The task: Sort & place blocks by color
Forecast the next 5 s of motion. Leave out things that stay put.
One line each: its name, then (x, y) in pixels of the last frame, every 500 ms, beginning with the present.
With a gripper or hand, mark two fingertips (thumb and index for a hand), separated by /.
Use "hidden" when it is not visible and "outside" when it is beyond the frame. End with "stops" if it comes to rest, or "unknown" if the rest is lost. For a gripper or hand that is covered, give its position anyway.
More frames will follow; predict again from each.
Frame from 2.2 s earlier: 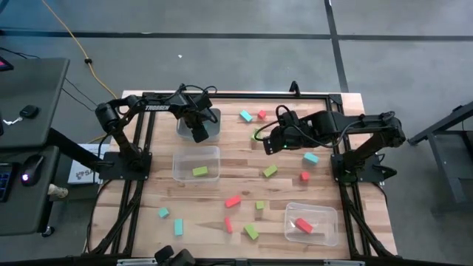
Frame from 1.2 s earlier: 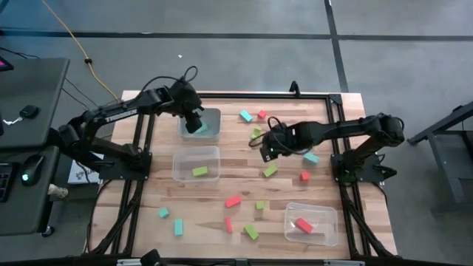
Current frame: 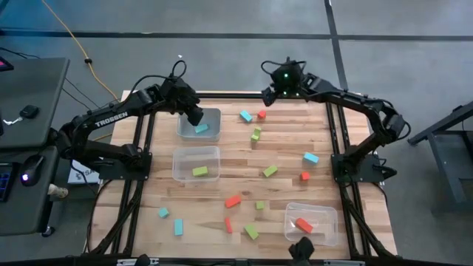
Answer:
robot's right gripper: (261, 91)/(269, 86) (256, 79)/(264, 73) (255, 96)/(263, 91) (257, 109)/(264, 103) (257, 114)/(264, 108) (258, 116)/(265, 111) (258, 116)/(265, 111) (260, 117)/(265, 113) (263, 117)/(266, 114) (258, 116)/(262, 113) (256, 117)/(260, 113)

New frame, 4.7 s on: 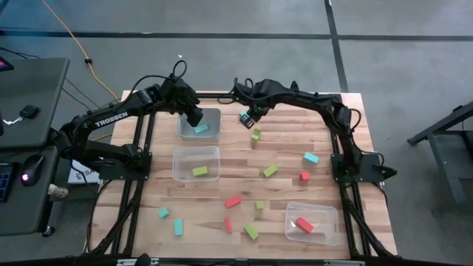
robot's right gripper: (256, 116)/(260, 112) (260, 121)/(264, 117) (257, 131)/(261, 127) (262, 123)/(267, 119) (299, 133)/(305, 130) (315, 174)/(320, 171) (318, 207)/(322, 205) (318, 226)/(323, 224) (315, 223)/(321, 221) (316, 224)/(323, 221) (318, 226)/(325, 223)

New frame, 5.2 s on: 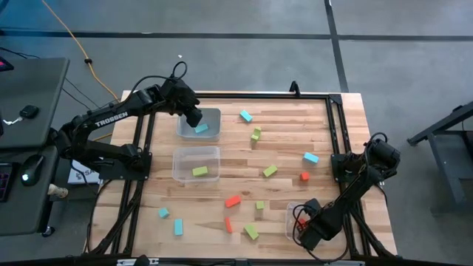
hand on the left: outside outside outside outside outside (174, 261)/(171, 250) (191, 251)/(188, 237) (206, 245)/(205, 230) (212, 246)/(213, 232) (217, 248)/(220, 233) (214, 245)/(216, 231)
robot's left gripper: (196, 106)/(200, 111) (196, 106)/(200, 111) (190, 107)/(196, 113) (200, 104)/(205, 111) (204, 93)/(208, 102) (216, 82)/(218, 93) (236, 76)/(237, 87) (248, 90)/(247, 99) (249, 109)/(246, 118) (248, 114)/(245, 122) (248, 114)/(244, 121)
robot's right gripper: (316, 227)/(326, 223) (315, 223)/(326, 219) (308, 214)/(319, 213) (292, 194)/(302, 193) (283, 179)/(293, 179) (270, 150)/(279, 149) (271, 116)/(282, 113) (275, 101)/(286, 97) stops

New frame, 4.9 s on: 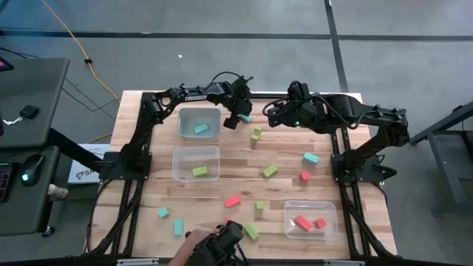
hand on the left: (214, 245)/(215, 231) (214, 245)/(217, 230) (213, 247)/(214, 232) (212, 249)/(212, 234) (210, 250)/(209, 235) (209, 250)/(206, 236) (216, 253)/(209, 238) (223, 259)/(214, 243) stops
robot's left gripper: (247, 113)/(244, 121) (249, 114)/(245, 121) (247, 116)/(244, 122) (245, 119)/(244, 121) (242, 118)/(241, 118) (243, 107)/(243, 107) (250, 98)/(250, 100) (249, 101)/(251, 106) (250, 106)/(253, 112) stops

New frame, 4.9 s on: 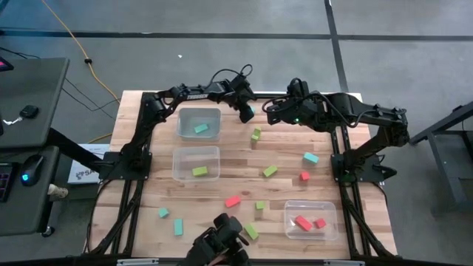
hand on the left: (224, 257)/(218, 243) (221, 253)/(214, 239) (203, 249)/(194, 236) (186, 245)/(174, 232) outside outside outside outside outside outside outside
robot's left gripper: (249, 108)/(252, 113) (247, 102)/(249, 107) (242, 73)/(245, 79) (226, 45)/(230, 51) (203, 36)/(209, 43) (200, 43)/(205, 50) stops
robot's right gripper: (273, 101)/(284, 97) (274, 97)/(285, 94) (270, 84)/(280, 79) (269, 67)/(277, 58) (256, 76)/(258, 66) (249, 93)/(249, 84) (247, 106)/(246, 97) (247, 115)/(245, 107) (251, 116)/(248, 108) (252, 117)/(250, 109) (253, 118)/(252, 114)

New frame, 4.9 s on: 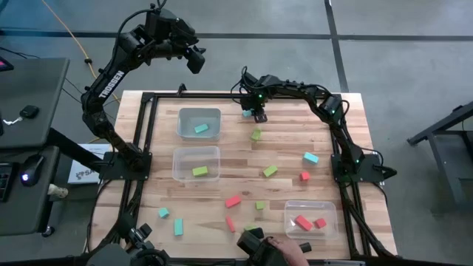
light blue block: (249, 112) (244, 104) (239, 88) hidden hidden hidden hidden hidden hidden hidden hidden
hand on the right: (269, 253)/(268, 239) (266, 250)/(264, 237) (264, 252)/(263, 238) (263, 260)/(263, 249) (259, 263)/(261, 256) (256, 265)/(260, 262) outside outside outside (246, 265)/(251, 263) (247, 265)/(252, 262)
robot's left gripper: (199, 43)/(205, 50) (199, 43)/(205, 50) (192, 51)/(198, 56) (193, 64)/(198, 68) (206, 76)/(210, 80) (215, 84)/(218, 86) (217, 84)/(219, 85) (217, 84)/(220, 86) (220, 84)/(221, 85) (221, 84)/(221, 84) (215, 85)/(215, 85)
robot's right gripper: (253, 117)/(252, 113) (247, 108)/(247, 104) (242, 92)/(243, 88) (240, 91)/(240, 86) (238, 95)/(238, 89) (235, 94)/(236, 89) (229, 94)/(230, 88) (223, 89)/(224, 83) (224, 88)/(225, 82) (225, 87)/(226, 80) (226, 88)/(228, 76)

